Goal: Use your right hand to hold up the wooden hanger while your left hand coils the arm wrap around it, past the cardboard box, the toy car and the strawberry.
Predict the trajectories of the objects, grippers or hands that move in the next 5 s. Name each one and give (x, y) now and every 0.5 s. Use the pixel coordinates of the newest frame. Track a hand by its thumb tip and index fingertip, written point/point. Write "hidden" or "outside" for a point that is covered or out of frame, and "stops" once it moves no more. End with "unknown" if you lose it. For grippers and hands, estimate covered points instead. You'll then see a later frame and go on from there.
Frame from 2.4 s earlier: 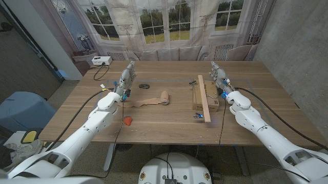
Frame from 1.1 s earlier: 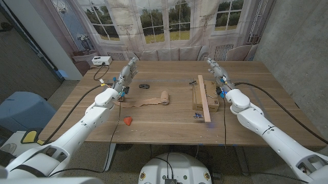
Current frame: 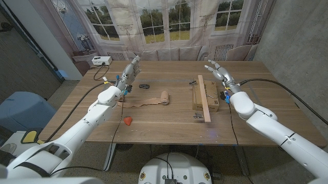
left robot hand: (139, 70)/(138, 56) (141, 70)/(140, 55) (142, 68)/(142, 54) (143, 68)/(144, 53) (145, 67)/(145, 53) (146, 67)/(147, 53) (148, 67)/(149, 52) (150, 67)/(151, 52) stops
right robot hand: (205, 66)/(209, 60) (203, 69)/(207, 62) (202, 73)/(208, 64) (204, 78)/(209, 70) (205, 84)/(210, 75) (207, 89)/(212, 81) (208, 93)/(214, 87) (210, 98)/(216, 94) (209, 101)/(217, 98) (206, 103)/(215, 100) (204, 105)/(214, 102)

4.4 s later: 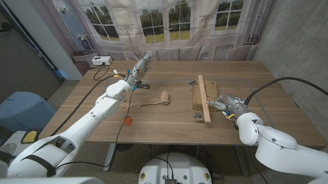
right robot hand: (207, 103)/(216, 100) (204, 104)/(214, 101) (202, 108)/(211, 106) (201, 110)/(210, 107) (202, 105)/(212, 105) (202, 105)/(212, 103) (205, 105)/(213, 101) (212, 105)/(218, 98) stops

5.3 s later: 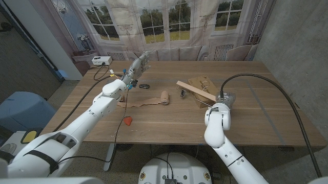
wooden clip hanger: (201, 94) (204, 94) (210, 87) (217, 81) (225, 77) (231, 74) (233, 72) (234, 71) (237, 70) stops
left robot hand: (149, 66)/(148, 52) (149, 65)/(148, 51) (149, 61)/(146, 52) (149, 59)/(146, 54) (153, 66)/(150, 60) (155, 74)/(152, 66) (156, 82)/(154, 71) (158, 85)/(157, 74) (160, 87)/(160, 77) (162, 90)/(163, 80) (162, 94)/(163, 84)
right robot hand: (214, 104)/(219, 98) (216, 103)/(221, 94) (223, 100)/(229, 91) (232, 97)/(238, 88) (240, 94)/(247, 86) (246, 93)/(252, 85) (248, 92)/(254, 84) (249, 92)/(256, 84) (251, 92)/(258, 84) stops

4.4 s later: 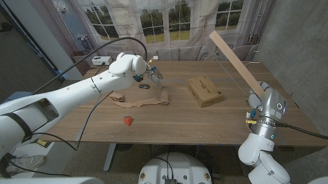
wooden clip hanger: (239, 70) (238, 69) (237, 68) (236, 67) (233, 66) (232, 65) (231, 65) (231, 65) (230, 67) (227, 68) (222, 68)
tan arm wrap: (147, 101) (147, 101) (147, 101) (147, 101) (147, 101) (147, 101) (147, 100) (147, 100) (148, 97) (149, 95) (155, 94)
left robot hand: (161, 89)/(162, 79) (162, 94)/(163, 83) (163, 98)/(164, 87) (164, 102)/(165, 91) (164, 103)/(166, 92) (164, 103)/(166, 92) (164, 104)/(166, 92) (165, 104)/(167, 91) (168, 95)/(168, 83) (171, 87)/(170, 77) (175, 87)/(174, 76)
right robot hand: (253, 91)/(260, 83) (251, 91)/(259, 83) (250, 90)/(258, 82) (249, 89)/(257, 81) (247, 89)/(254, 80) (245, 88)/(253, 80) (245, 88)/(253, 79) (245, 87)/(253, 79) (244, 88)/(252, 80) (242, 89)/(249, 80) (237, 87)/(244, 78)

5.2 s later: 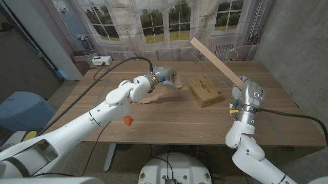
wooden clip hanger: (220, 67) (216, 66) (212, 65) (211, 66) (211, 66) (205, 70) (198, 75) (192, 77) (189, 77) (188, 77) (186, 78)
tan arm wrap: (157, 94) (161, 95) (165, 96) (170, 95) (176, 92) (181, 87) (186, 82) (188, 78) (187, 72) (185, 65) (183, 59)
left robot hand: (176, 87)/(176, 76) (181, 90)/(181, 76) (186, 92)/(186, 76) (190, 87)/(189, 70) (194, 80)/(193, 62) (197, 72)/(194, 54) (199, 64)/(195, 45) (200, 57)/(195, 38) (199, 47)/(192, 28) (197, 35)/(189, 16) (195, 26)/(188, 7)
right robot hand: (235, 87)/(242, 78) (232, 85)/(238, 76) (228, 84)/(234, 74) (227, 84)/(233, 74) (227, 84)/(233, 75) (222, 86)/(227, 76) (216, 88)/(221, 77) (213, 90)/(216, 78) (211, 91)/(214, 79) (210, 91)/(212, 79) (209, 91)/(209, 78)

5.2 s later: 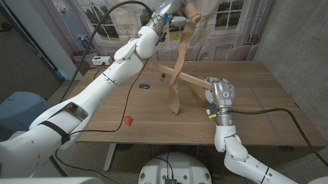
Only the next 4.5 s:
wooden clip hanger: (184, 78) (184, 81) (184, 80) (184, 77) (190, 71) (202, 65) (208, 60) (215, 55) (218, 53) (221, 53)
tan arm wrap: (182, 56) (181, 56) (182, 58) (184, 62) (187, 61) (191, 62) (194, 61) (198, 60) (200, 62) (203, 65)
left robot hand: (195, 23)/(188, 5) (202, 23)/(195, 5) (206, 29)/(199, 12) (208, 40)/(203, 25) (200, 38)/(198, 22) (195, 41)/(194, 25) (191, 47)/(192, 34) (187, 53)/(191, 44) (185, 59)/(190, 51) (186, 64)/(190, 56)
right robot hand: (208, 91)/(208, 78) (203, 91)/(202, 79) (202, 90)/(202, 77) (204, 87)/(203, 75) (212, 86)/(213, 74) (220, 84)/(222, 73) (223, 81)/(228, 71) (227, 78)/(234, 68) (229, 77)/(237, 68) (231, 78)/(239, 68)

